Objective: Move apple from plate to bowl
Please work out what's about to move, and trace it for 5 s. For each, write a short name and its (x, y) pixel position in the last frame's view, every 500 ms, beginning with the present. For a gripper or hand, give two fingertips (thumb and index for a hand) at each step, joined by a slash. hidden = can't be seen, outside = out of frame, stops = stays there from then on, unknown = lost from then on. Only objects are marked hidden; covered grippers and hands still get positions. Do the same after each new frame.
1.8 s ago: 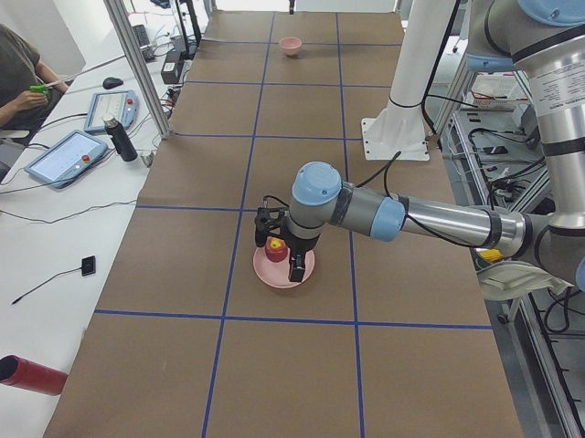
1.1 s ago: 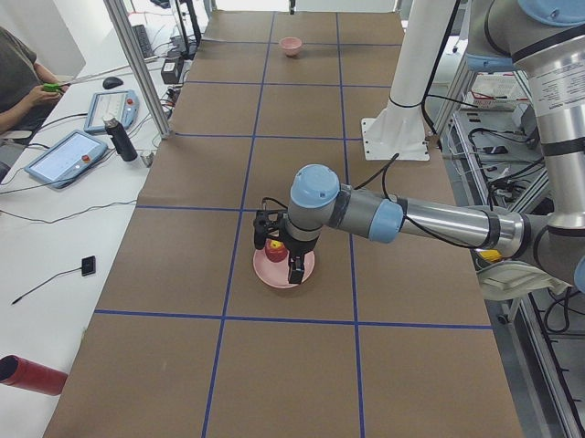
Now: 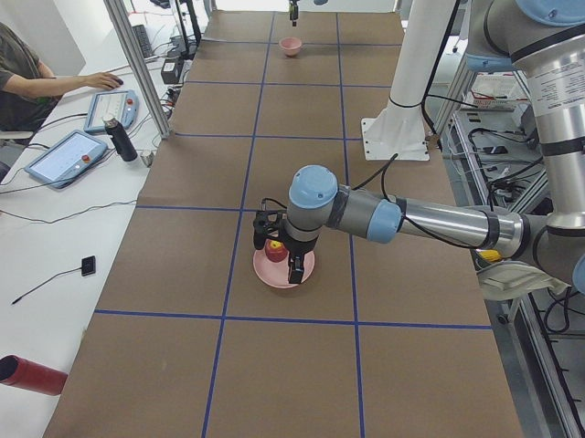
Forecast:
red apple: (276, 249) (276, 249) (276, 249) (276, 249) (276, 249) (276, 249) (276, 249) (276, 249) (276, 249) (276, 249) (274, 235)
small pink bowl: (291, 46) (291, 46) (291, 46) (289, 46) (282, 49) (275, 51) (274, 61) (276, 73) (277, 79) (278, 82) (279, 91)
black computer mouse: (112, 83) (112, 63) (113, 60) stops
hand on the left: (112, 88)/(123, 82) (112, 66)/(122, 62) (77, 78)/(87, 79) (47, 91)/(56, 97) (48, 92)/(57, 100) (49, 93)/(57, 102) (49, 101)/(56, 109) (49, 113)/(54, 118) (47, 120)/(51, 124) stops
robot's left gripper: (291, 279)/(293, 248) (290, 278)/(292, 247) (290, 278)/(291, 247) (287, 273)/(290, 243) (285, 257)/(288, 231) (274, 251)/(280, 228) (270, 254)/(277, 232) (271, 253)/(278, 232) (269, 258)/(277, 237) stops
robot's right gripper: (298, 31)/(296, 26) (299, 41)/(295, 34) (299, 45)/(296, 39) (298, 46)/(296, 43) (292, 44)/(292, 44) (279, 48)/(279, 48) (277, 60)/(277, 60) (280, 73)/(280, 73) (282, 77)/(282, 77) (282, 78)/(283, 78) (284, 90)/(284, 90)

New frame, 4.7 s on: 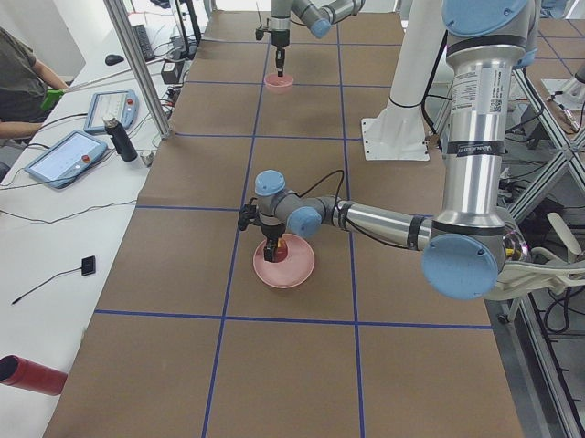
red apple: (276, 249) (272, 223) (268, 197) (265, 170) (268, 145) (271, 119) (271, 118) (273, 121) (274, 124) stops
small pink bowl: (279, 83) (278, 97) (278, 112) (278, 124) (277, 127) stops
robot's left gripper: (272, 261)/(278, 241) (276, 250)/(281, 232) (269, 210)/(273, 193) (265, 164)/(265, 148) (272, 139)/(271, 124) (271, 127)/(270, 113) (271, 126)/(270, 112) (272, 129)/(271, 115) (276, 131)/(275, 117) (276, 132)/(275, 117) (275, 128)/(274, 112)
robot's right gripper: (284, 82)/(284, 81) (284, 100)/(284, 100) (283, 116)/(283, 115) (283, 121)/(284, 120) (283, 124)/(286, 119) (282, 94)/(287, 87) (285, 77)/(288, 70) stops

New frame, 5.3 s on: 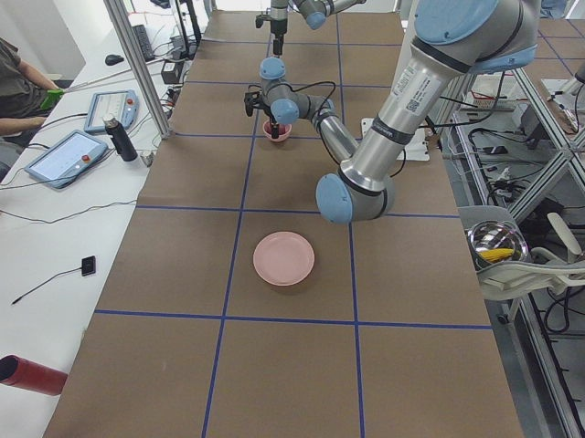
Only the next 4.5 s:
robot's left gripper: (275, 138)/(274, 119) (273, 186)/(278, 165) (257, 263)/(272, 239) (248, 301)/(263, 273) (242, 305)/(254, 274) (268, 293)/(276, 262) (276, 284)/(282, 252) (279, 292)/(285, 260) (277, 301)/(284, 269) (273, 303)/(280, 271)
robot's right gripper: (280, 67)/(283, 60) (285, 42)/(284, 35) (292, 28)/(290, 21) stops

